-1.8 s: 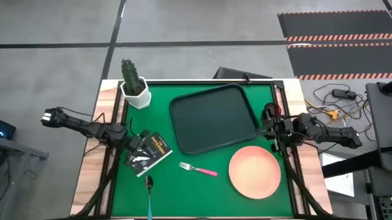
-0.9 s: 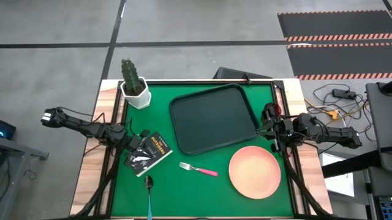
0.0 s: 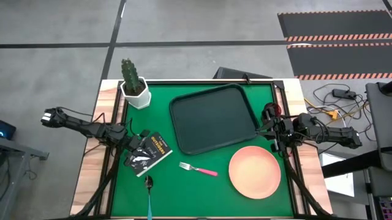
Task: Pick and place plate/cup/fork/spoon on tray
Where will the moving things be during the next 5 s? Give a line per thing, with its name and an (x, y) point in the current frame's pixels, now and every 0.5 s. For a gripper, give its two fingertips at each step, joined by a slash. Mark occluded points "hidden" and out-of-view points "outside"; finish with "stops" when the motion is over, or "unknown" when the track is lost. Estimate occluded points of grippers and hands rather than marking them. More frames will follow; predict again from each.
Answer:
dark red cup: (272, 113) (272, 113) (272, 113) (272, 113) (272, 113) (272, 113) (272, 113) (272, 113) (272, 113) (270, 108) (247, 98)
robot's left gripper: (153, 157)/(152, 158) (153, 157)/(152, 158) (153, 157)/(152, 158) (153, 156)/(153, 156) (129, 139)/(129, 139) (137, 104)/(137, 104) stops
robot's right gripper: (251, 134)/(250, 133) (251, 134)/(250, 133) (251, 134)/(250, 133) (249, 128)/(248, 127) (242, 111)/(242, 110) (239, 106)/(239, 105) (268, 113)/(269, 112) (261, 111)/(266, 110) (262, 114)/(266, 112) (264, 110)/(264, 110) (242, 91)/(242, 91)

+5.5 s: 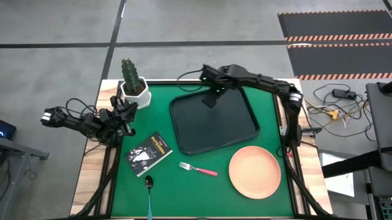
dark red cup: (217, 89) (189, 104) (186, 105) stops
peach plate: (255, 172) (255, 172) (255, 172) (255, 172) (255, 172) (255, 172) (255, 172) (255, 172) (255, 172) (254, 169) (247, 165)
robot's right gripper: (213, 93)/(213, 93) (191, 108)/(191, 108) (188, 109)/(188, 109) (188, 109)/(188, 106) (197, 116)/(197, 113) (202, 154)/(202, 151) (219, 178)/(219, 176) (232, 181)/(234, 177) (230, 184)/(233, 178) (232, 182)/(233, 181) (237, 189)/(237, 189)

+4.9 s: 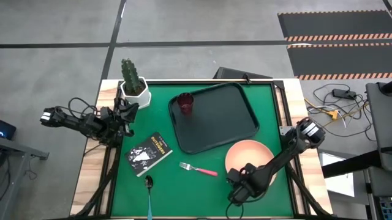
peach plate: (251, 166) (235, 164) (229, 139) (223, 115) (223, 113) (223, 110) stops
robot's right gripper: (238, 187)/(238, 187) (230, 182)/(230, 182) (222, 156)/(222, 156) (222, 136)/(222, 136) (221, 132)/(221, 132) (221, 133)/(221, 129) (208, 150)/(209, 144) (196, 164)/(197, 158) (193, 163)/(194, 158) (193, 170)/(194, 163) (197, 174)/(198, 167)

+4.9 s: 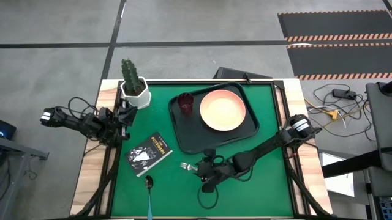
pink-handled fork: (198, 169) (197, 169) (196, 168) (195, 168) (194, 170) (192, 167) (191, 149) (193, 132) (195, 130) (197, 129) (199, 128)
robot's right gripper: (193, 173)/(194, 165) (201, 178)/(201, 171) (198, 174)/(198, 170) (196, 170)/(197, 165) (196, 171)/(197, 169) (194, 173)/(194, 172) (189, 148)/(190, 147) (193, 133)/(194, 133) (195, 131)/(196, 130) (198, 130)/(199, 130) (200, 131)/(201, 130)

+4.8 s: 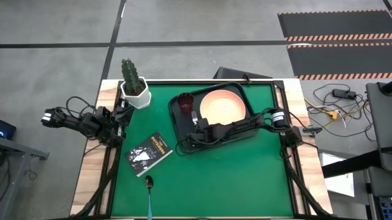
robot's left gripper: (133, 107)/(133, 108) (132, 107)/(132, 107) (132, 107)/(132, 107) (133, 108)/(133, 108) (142, 115)/(142, 116) (167, 131)/(167, 131) (186, 151)/(186, 151) (161, 188)/(161, 188) (150, 201)/(150, 201) (149, 199)/(149, 199) (147, 199)/(149, 199)
robot's right gripper: (199, 130)/(200, 130) (201, 130)/(202, 130) (200, 131)/(204, 130) (199, 139)/(202, 137) (212, 151)/(213, 149) (222, 144)/(223, 143) (231, 146)/(231, 145) (233, 147)/(233, 145) stops

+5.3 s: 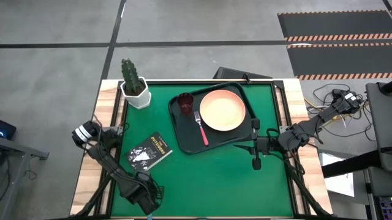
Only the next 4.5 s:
blue-handled spoon: (149, 197) (148, 198) (149, 199) (167, 169) (185, 140) (189, 133) (192, 131) stops
robot's left gripper: (146, 197)/(151, 197) (147, 198)/(148, 198) (151, 198)/(151, 198) (182, 166)/(182, 166) (192, 132)/(192, 132) (192, 127)/(192, 127) (190, 125)/(191, 125) (189, 127)/(189, 127) (191, 130)/(192, 130) (197, 134)/(197, 134)
robot's right gripper: (233, 144)/(233, 142) (233, 144)/(233, 142) (233, 144)/(233, 143) (235, 144)/(235, 142) (243, 139)/(243, 137) stops

